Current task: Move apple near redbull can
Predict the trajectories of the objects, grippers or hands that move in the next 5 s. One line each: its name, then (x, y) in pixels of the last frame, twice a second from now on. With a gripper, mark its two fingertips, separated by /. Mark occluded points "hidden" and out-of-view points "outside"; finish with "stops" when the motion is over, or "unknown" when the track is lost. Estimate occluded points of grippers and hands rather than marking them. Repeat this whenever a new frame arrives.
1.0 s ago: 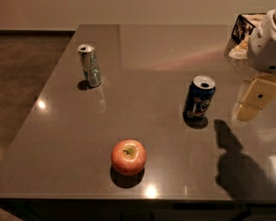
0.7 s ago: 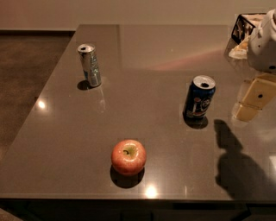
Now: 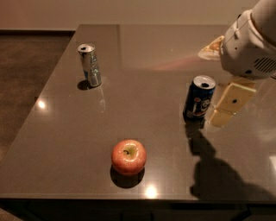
red apple: (129, 158) (129, 158) (129, 158) (129, 158) (129, 158) (129, 158) (129, 158) (128, 157) (128, 157) (126, 145) (122, 118)
robot gripper with tan fingers: (210, 130)/(199, 55) (193, 146)/(178, 71) (177, 162)/(157, 88) (164, 176)/(141, 103) (161, 186)/(135, 114) (153, 188)/(129, 117) (146, 190)/(122, 118) (138, 189)/(117, 123) (129, 181)/(118, 140) (128, 167)/(120, 132) (123, 137)/(120, 107)

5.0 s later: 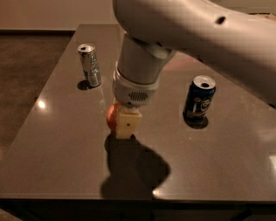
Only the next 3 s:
red apple: (122, 118) (120, 96) (116, 83) (112, 81) stops
robot gripper with tan fingers: (123, 137)/(120, 107) (117, 112)/(121, 86) (111, 96)/(120, 75) (105, 92)/(117, 72) (104, 91)/(116, 71) (103, 93)/(117, 70) (102, 97)/(119, 65)

